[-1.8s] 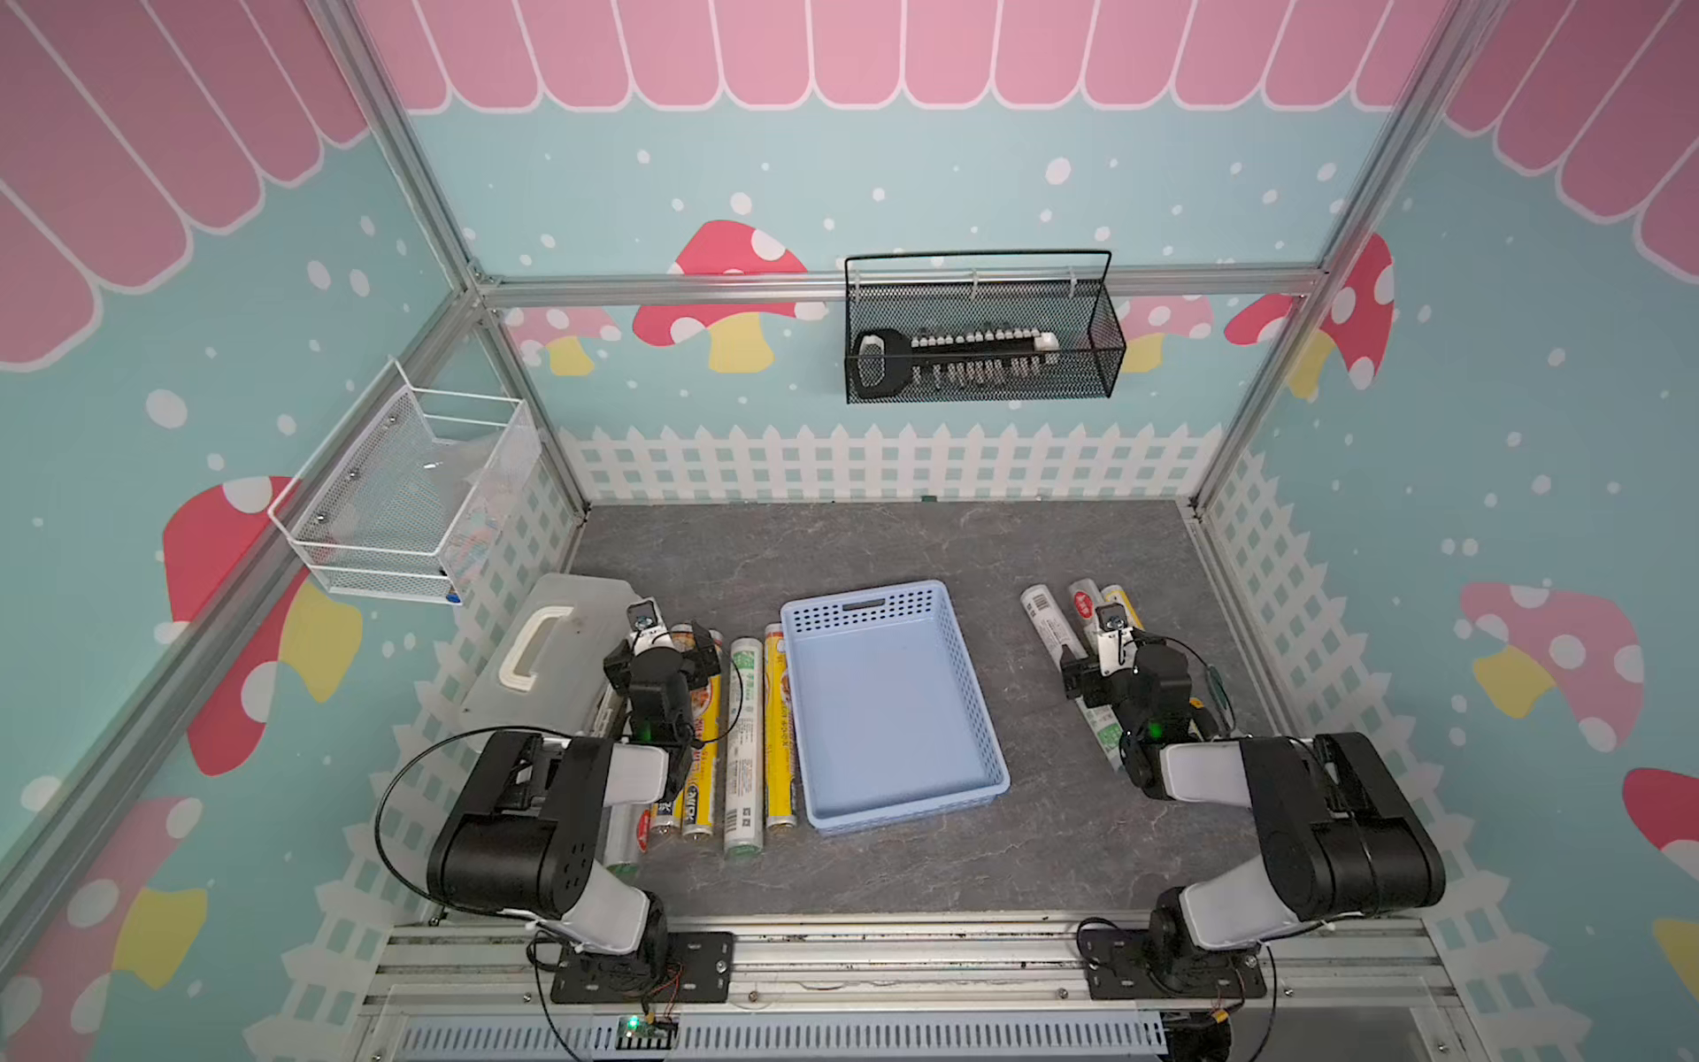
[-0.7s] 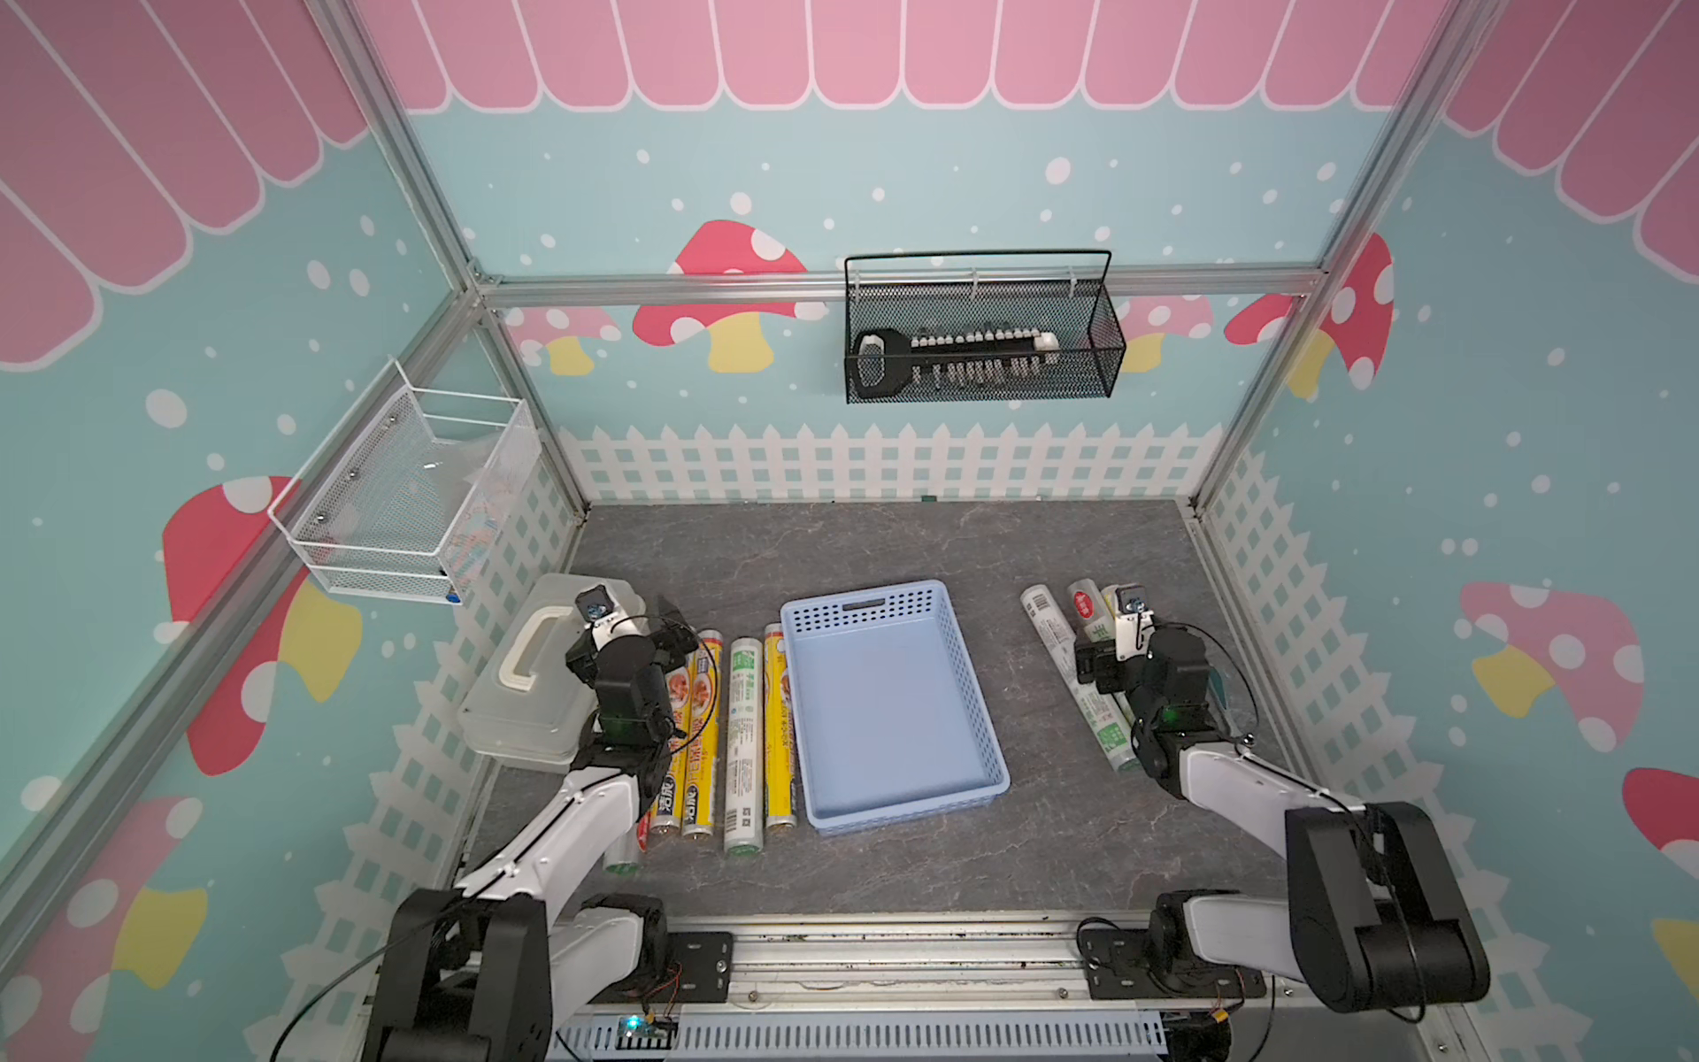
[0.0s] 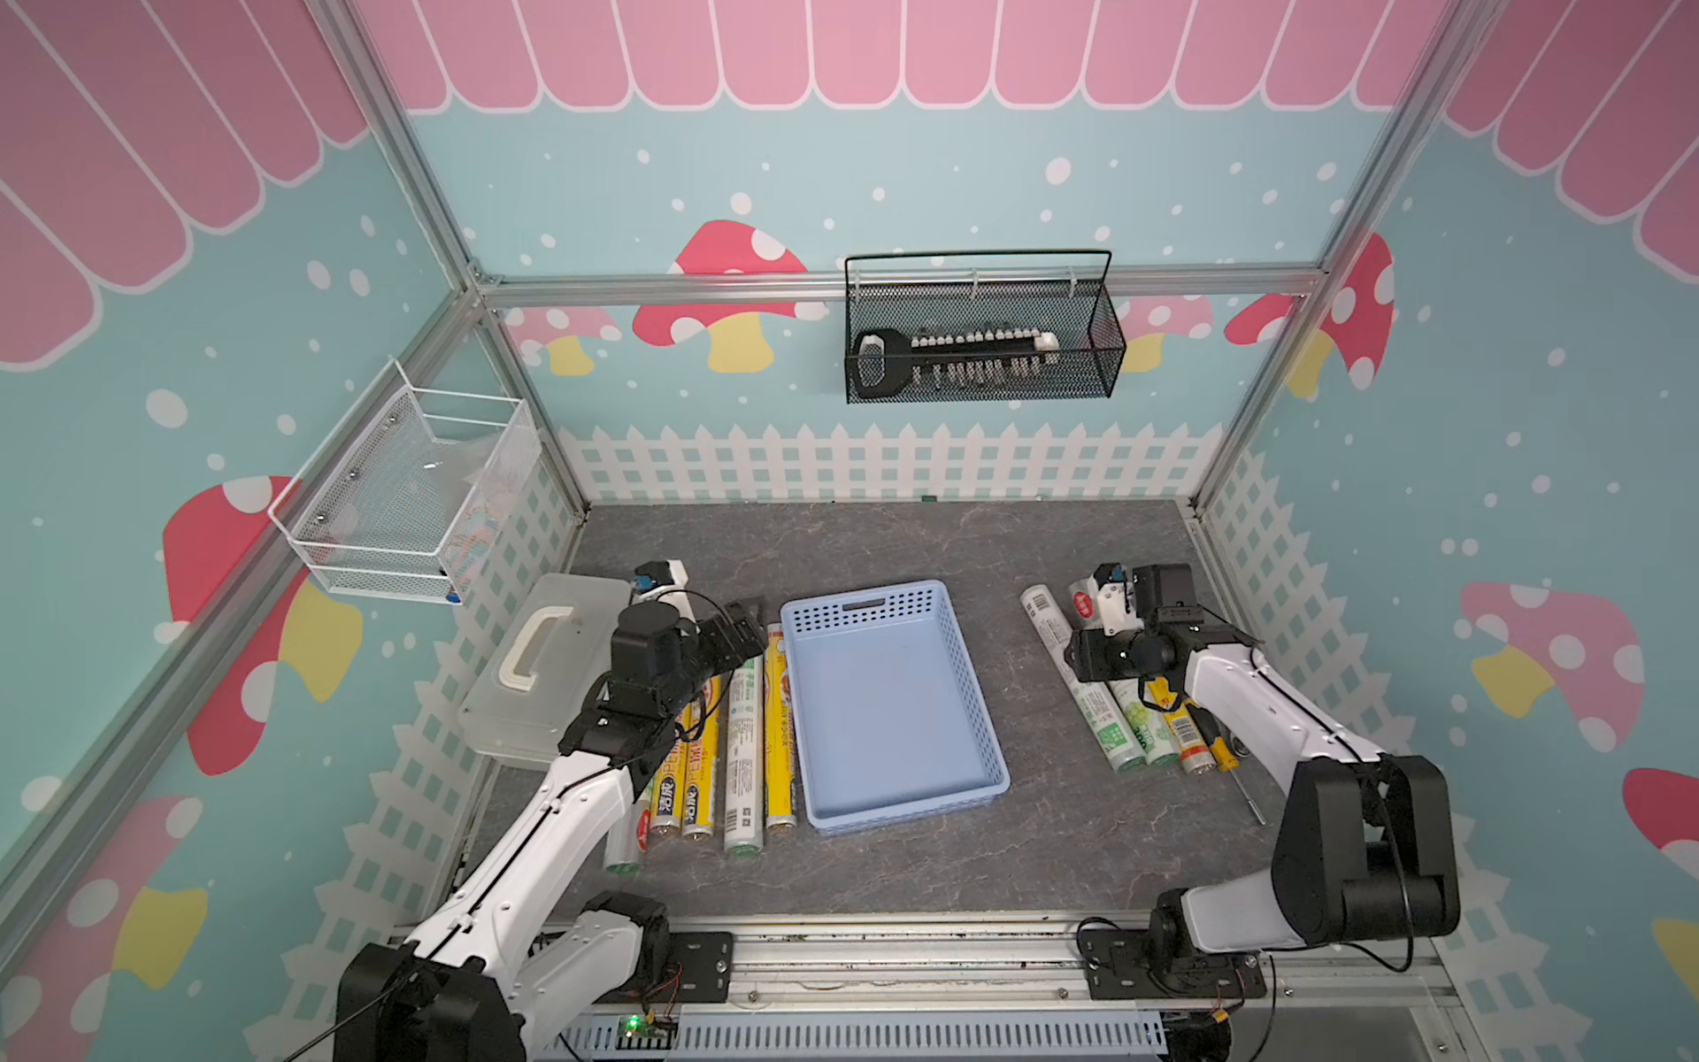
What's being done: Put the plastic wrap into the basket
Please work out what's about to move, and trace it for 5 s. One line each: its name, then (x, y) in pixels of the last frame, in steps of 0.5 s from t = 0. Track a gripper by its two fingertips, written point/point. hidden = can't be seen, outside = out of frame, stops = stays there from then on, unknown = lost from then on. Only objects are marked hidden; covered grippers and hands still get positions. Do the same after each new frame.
white plastic wrap roll with green label: (1083, 677) (1083, 677) (1080, 677) (1074, 677) (1071, 679) (1068, 680) (1062, 663) (986, 654) (898, 671) (854, 700) (838, 715)
robot's left gripper: (707, 624)/(762, 603) (778, 651)/(839, 647) (778, 642)/(840, 639) (793, 642)/(854, 641) (905, 635)/(968, 645) (970, 663)/(1034, 674) (965, 664)/(1031, 673) (854, 639)/(919, 636) (753, 668)/(812, 645) (748, 688)/(800, 658) (781, 691)/(827, 662)
robot's right gripper: (1067, 656)/(1105, 653) (1062, 681)/(1102, 676) (1058, 694)/(1098, 687) (1049, 697)/(1088, 688) (1050, 694)/(1082, 686) (1047, 698)/(1075, 692) (1044, 673)/(1072, 672) (966, 663)/(990, 666) (875, 679)/(898, 684) (828, 710)/(853, 715) (816, 725)/(841, 731)

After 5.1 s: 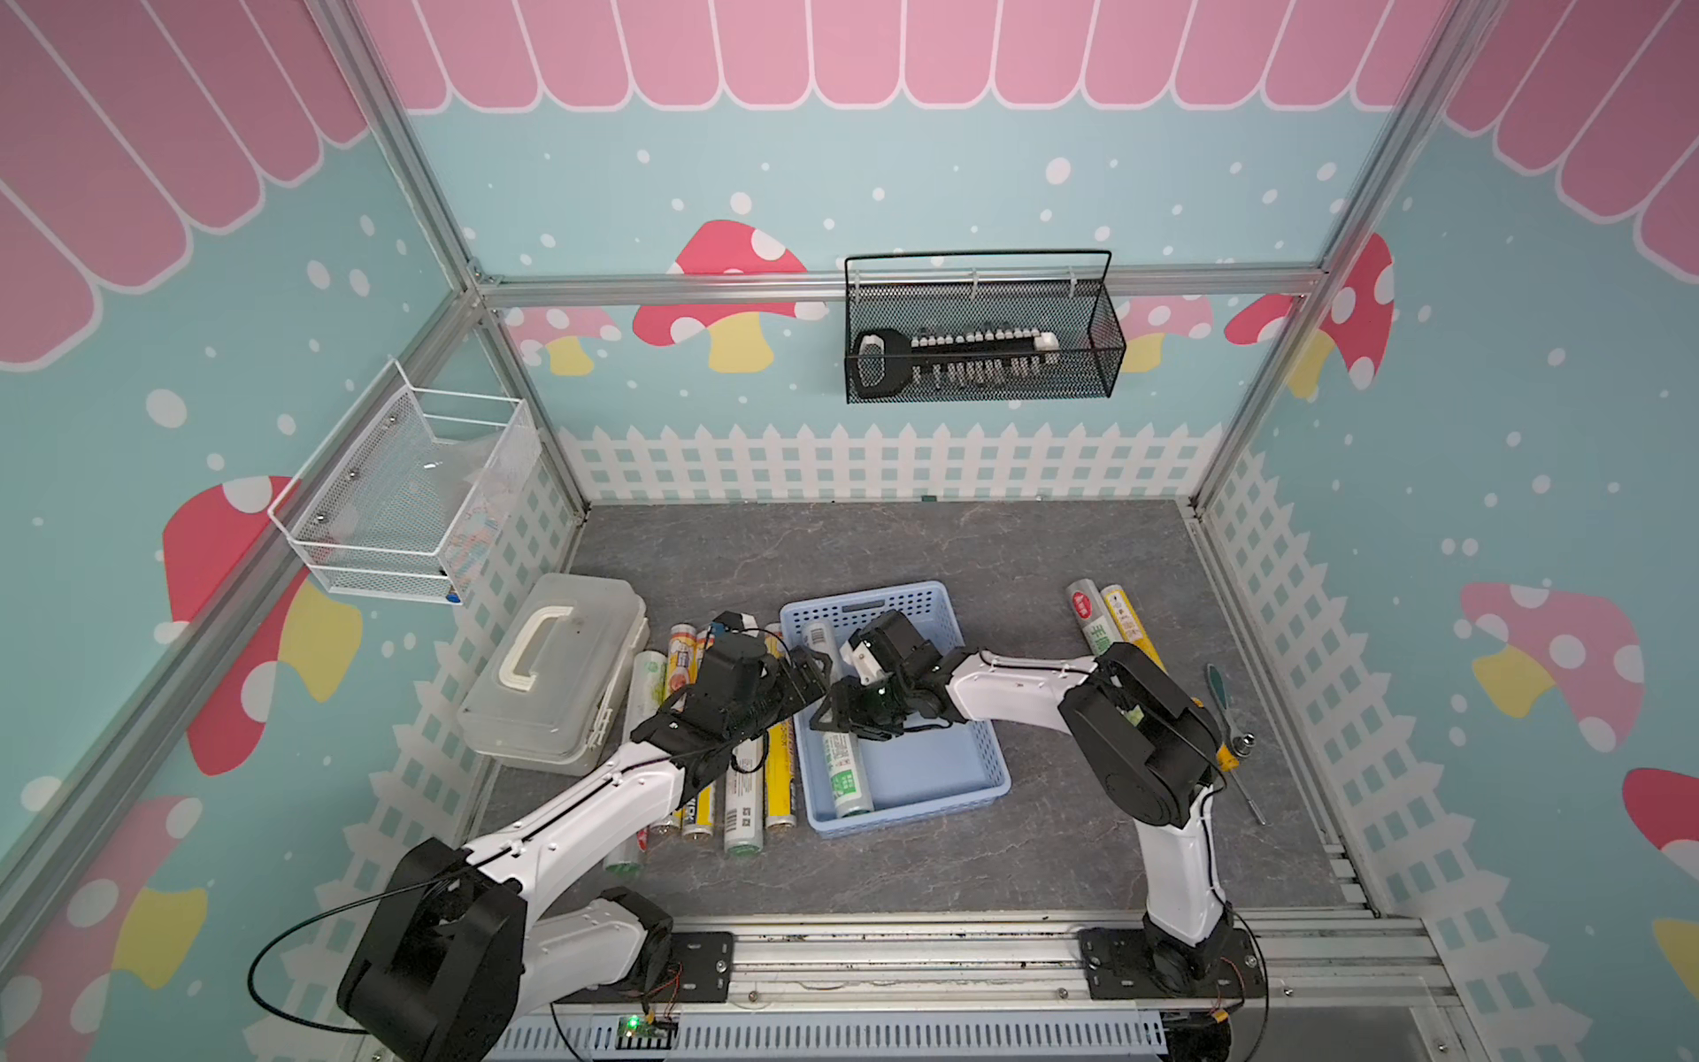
robot's left gripper: (783, 690)/(829, 662) (790, 691)/(834, 663) (802, 684)/(846, 656) (807, 660)/(859, 639) (750, 666)/(806, 639) (743, 670)/(799, 643) (754, 675)/(811, 650) (800, 648)/(857, 630) (952, 641)/(1015, 642) (1019, 664)/(1085, 675) (1022, 662)/(1088, 673)
robot's right gripper: (814, 724)/(838, 730) (808, 711)/(837, 719) (851, 676)/(878, 682) (923, 648)/(946, 649) (853, 711)/(879, 710) (835, 713)/(858, 715) (821, 711)/(841, 713) (886, 639)/(912, 636) (1081, 634)/(1119, 635) (1093, 657)/(1135, 657) (1094, 664)/(1134, 660)

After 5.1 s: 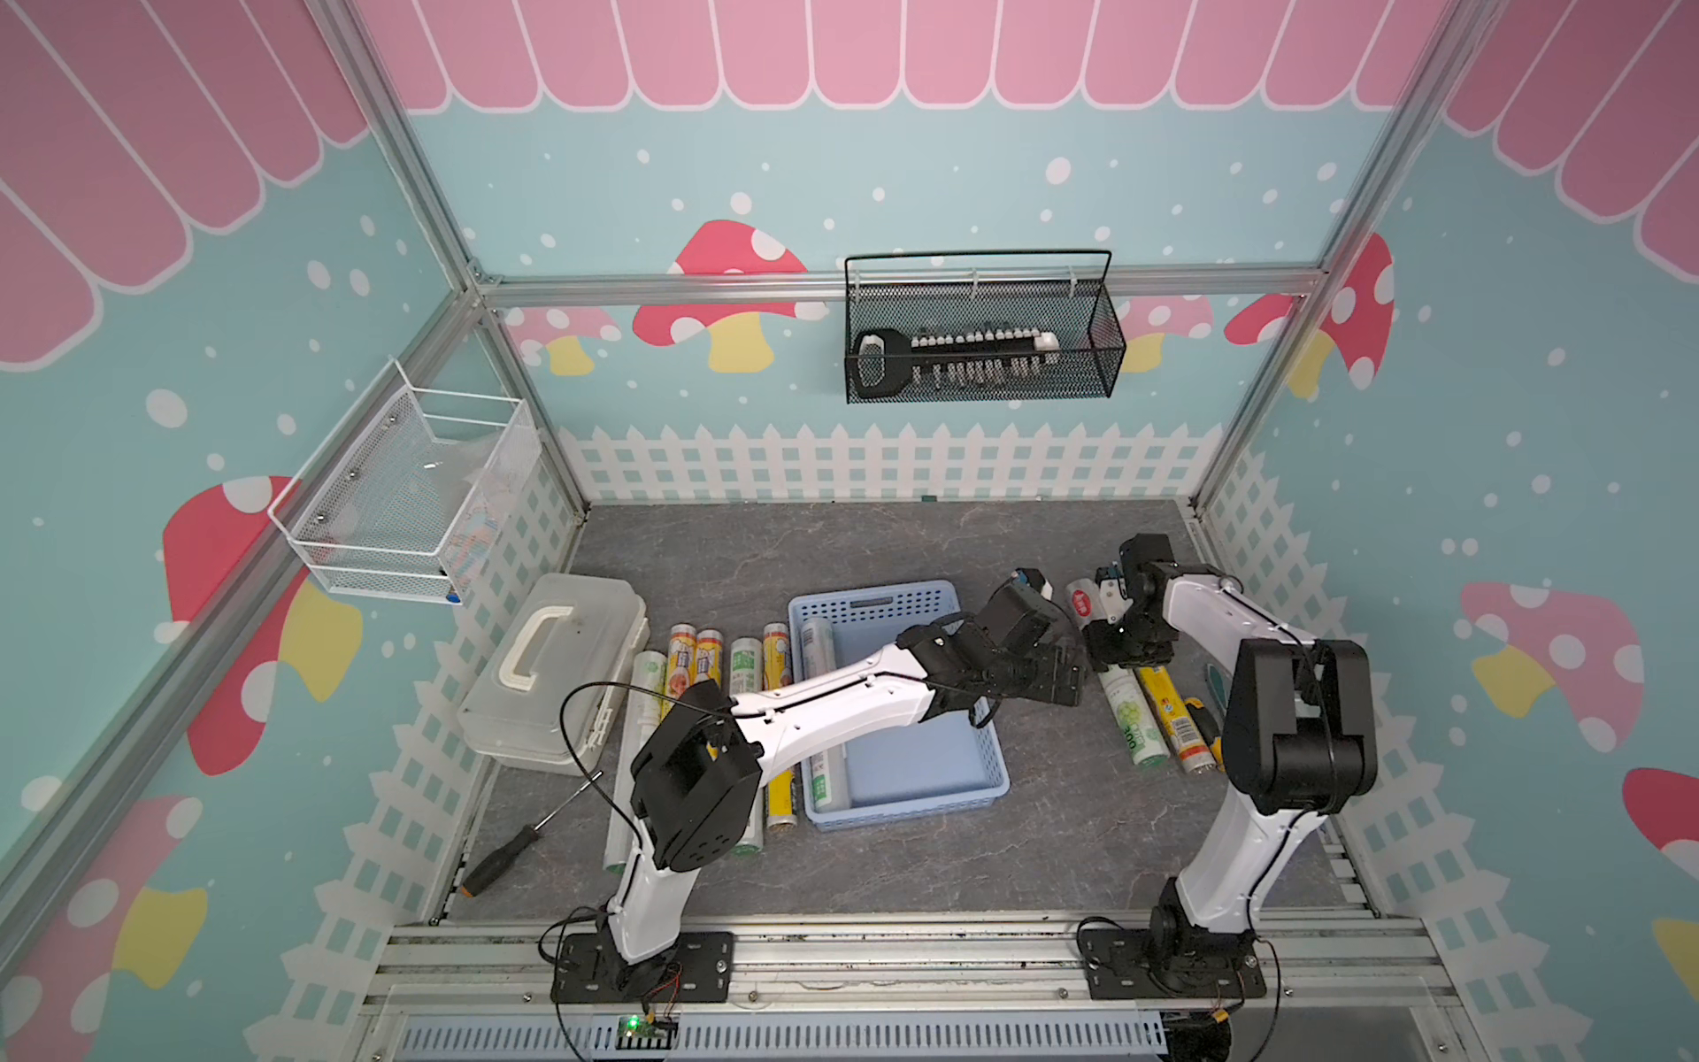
green plastic wrap roll with red logo: (1118, 672) (1108, 673) (1096, 674) (1065, 643) (974, 646) (908, 680) (876, 700) (869, 707) stops
robot's left gripper: (1021, 663)/(1088, 674) (1018, 661)/(1085, 672) (1003, 658)/(1071, 666) (923, 598)/(994, 598) (836, 592)/(901, 575) (804, 628)/(868, 611) (787, 645)/(849, 624) (775, 660)/(837, 636) (779, 662)/(840, 638) (788, 651)/(848, 627) (808, 625)/(869, 601)
robot's right gripper: (1089, 667)/(1129, 663) (1075, 680)/(1111, 677) (1072, 677)/(1101, 675) (1050, 638)/(1077, 641) (947, 638)/(968, 646) (880, 682)/(904, 688) (853, 698)/(879, 704) (848, 708)/(873, 714) (840, 701)/(870, 709) (851, 686)/(880, 692) (966, 625)/(1011, 628)

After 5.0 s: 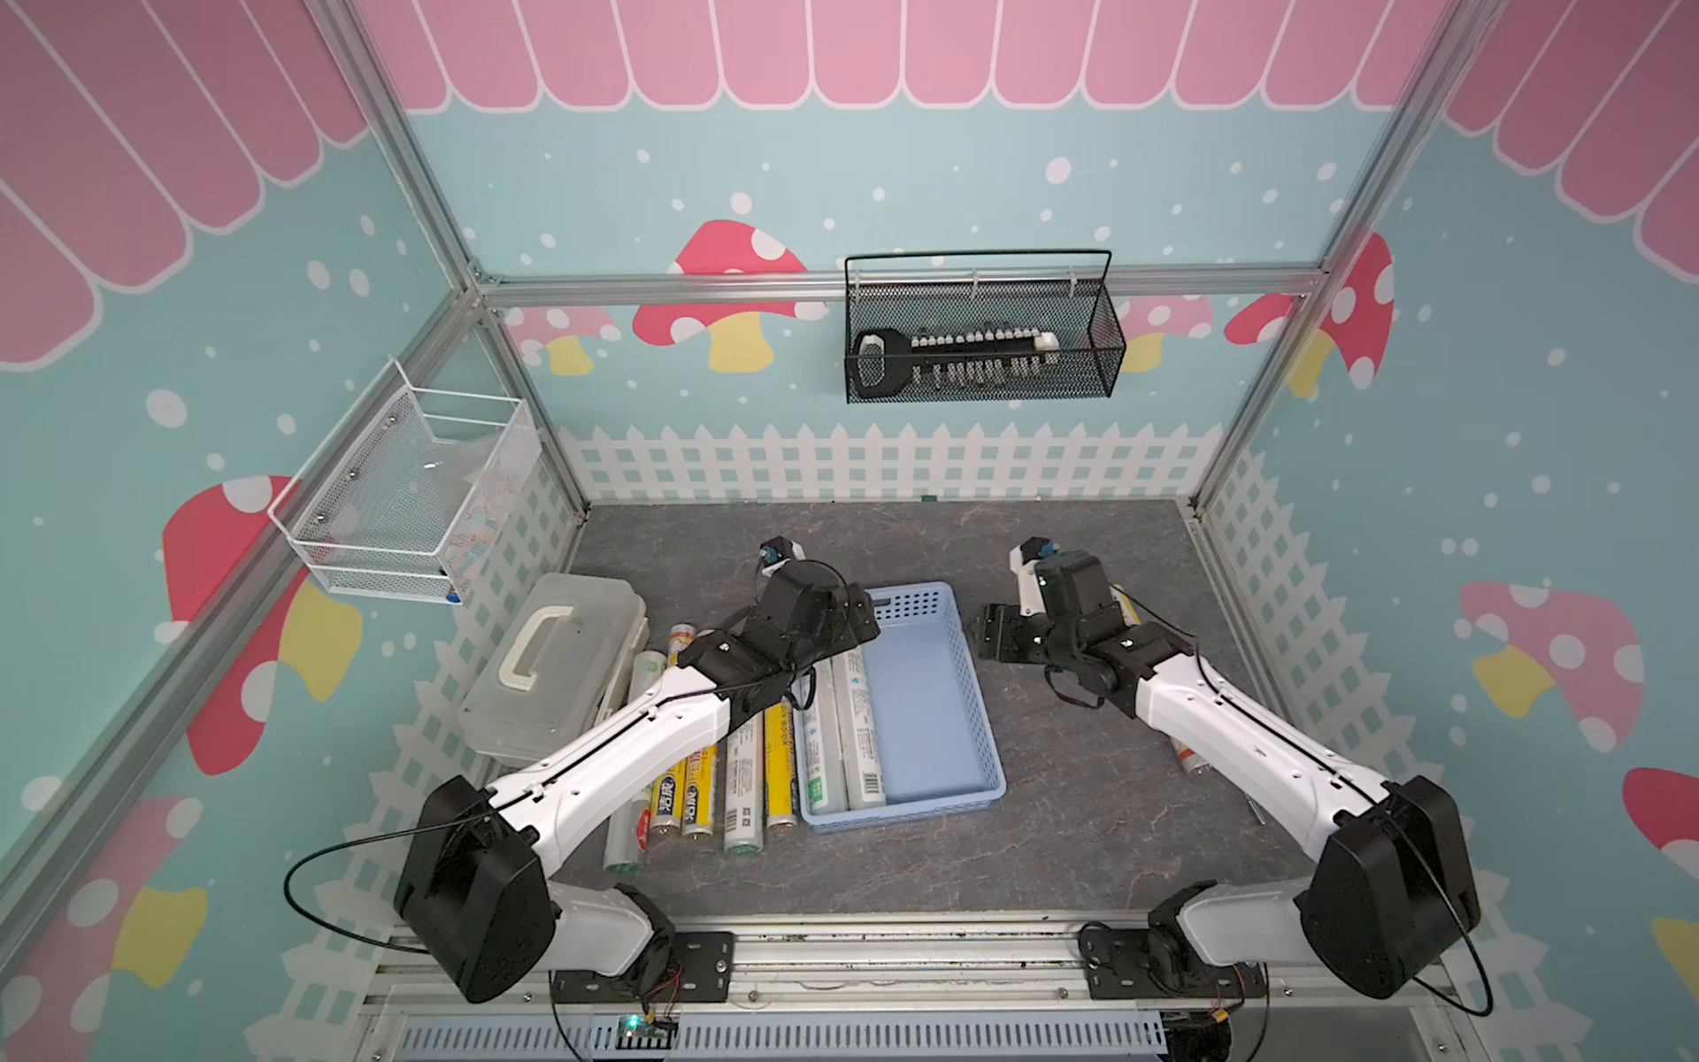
yellow plastic wrap roll with red print: (1155, 677) (1155, 677) (1155, 677) (1155, 677) (1155, 677) (1131, 681) (1122, 674) (1080, 657) (991, 657) (925, 675) (903, 692)
robot's left gripper: (808, 625)/(869, 601) (866, 618)/(929, 605) (900, 592)/(965, 591) (921, 604)/(986, 610) (948, 620)/(1012, 628) (955, 626)/(1018, 633) (954, 626)/(1018, 632) (907, 610)/(974, 611) (842, 623)/(908, 609) (808, 631)/(873, 610) (795, 633)/(859, 610)
robot's right gripper: (966, 625)/(1011, 628) (1050, 650)/(1093, 658) (1083, 652)/(1133, 654) (1114, 650)/(1164, 655) (1122, 659)/(1169, 661) (1101, 669)/(1137, 672) (1100, 680)/(1124, 681) (1084, 625)/(1108, 628) (966, 645)/(984, 649) (891, 667)/(910, 669) (881, 688)/(901, 691)

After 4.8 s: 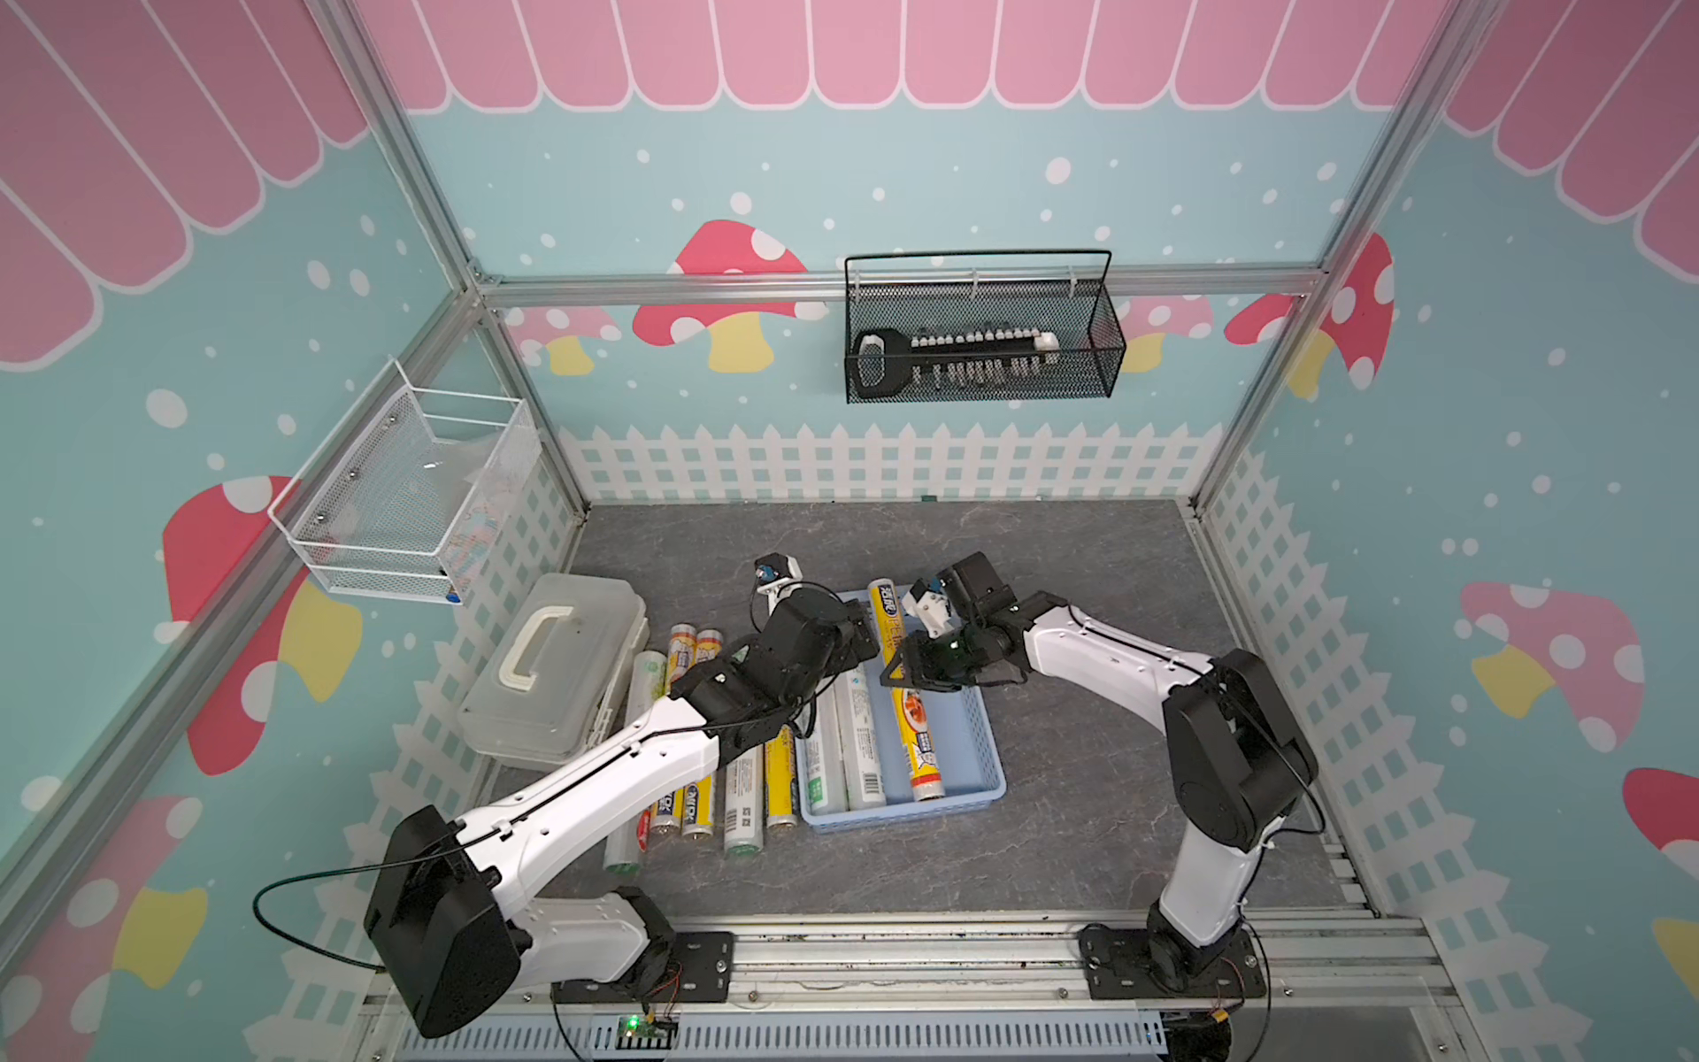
white plastic wrap roll with green ends: (743, 743) (743, 743) (743, 743) (743, 743) (743, 743) (743, 743) (743, 743) (743, 743) (743, 743) (740, 716) (781, 671)
robot's left gripper: (800, 634)/(864, 612) (791, 637)/(855, 614) (803, 652)/(866, 631) (799, 658)/(862, 637) (743, 673)/(799, 647) (705, 726)/(744, 701) (724, 729)/(756, 713) (723, 731)/(763, 719) (726, 740)/(763, 735) (722, 726)/(755, 723) (754, 657)/(787, 649)
robot's right gripper: (884, 681)/(904, 683) (879, 696)/(900, 701) (874, 698)/(900, 705) (874, 697)/(900, 704) (873, 670)/(901, 671) (815, 696)/(847, 676) (794, 709)/(827, 680) (804, 709)/(840, 681) (806, 714)/(842, 688) (819, 701)/(858, 675) (861, 675)/(913, 648)

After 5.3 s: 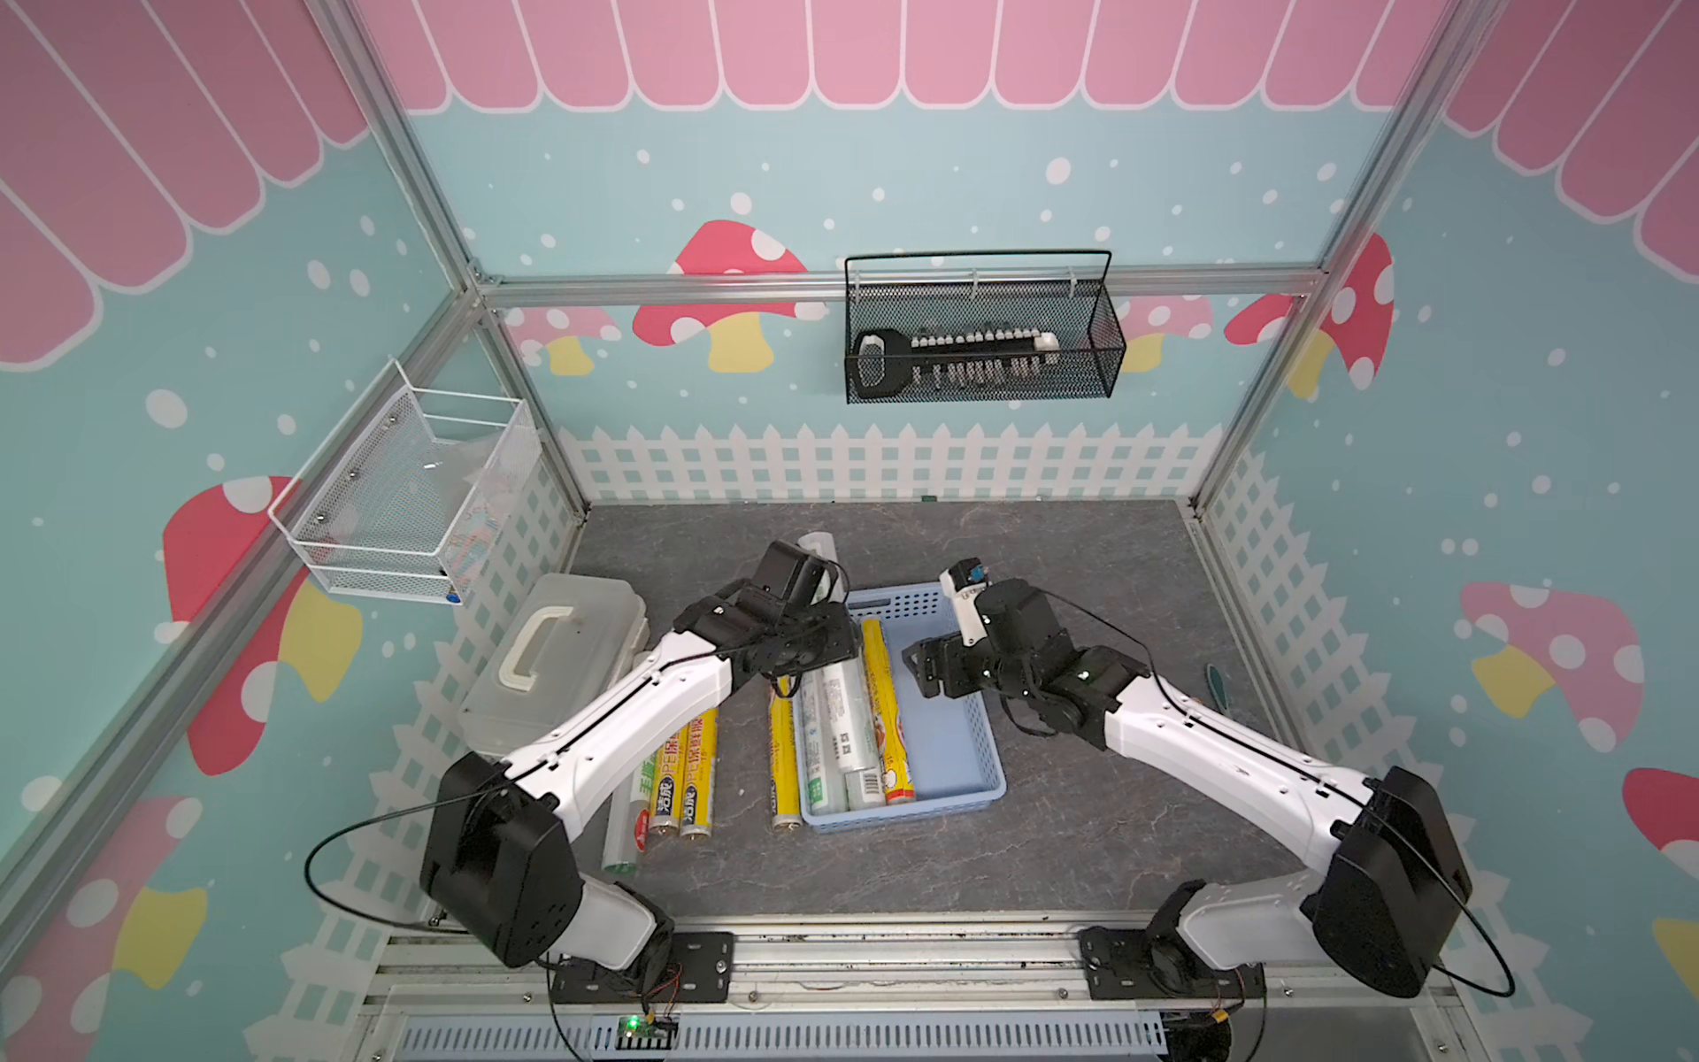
white plastic wrap roll with green ends: (839, 653) (903, 664) (931, 686) (946, 698) stops
robot's left gripper: (829, 646)/(859, 637) (906, 657)/(935, 647) (927, 682)/(956, 673) (935, 691)/(962, 681) (932, 696)/(967, 681) (933, 690)/(966, 676) (889, 656)/(922, 644) (702, 686)/(733, 663) (612, 738)/(645, 698) (615, 750)/(651, 714) (621, 742)/(657, 712)
robot's right gripper: (906, 654)/(962, 639) (946, 667)/(997, 669) (959, 671)/(1009, 678) (979, 681)/(1032, 693) (979, 681)/(1033, 693) (976, 683)/(1029, 695) (957, 662)/(999, 669) (835, 667)/(872, 649) (753, 713)/(789, 685) (745, 721)/(781, 695) (745, 722)/(780, 696)

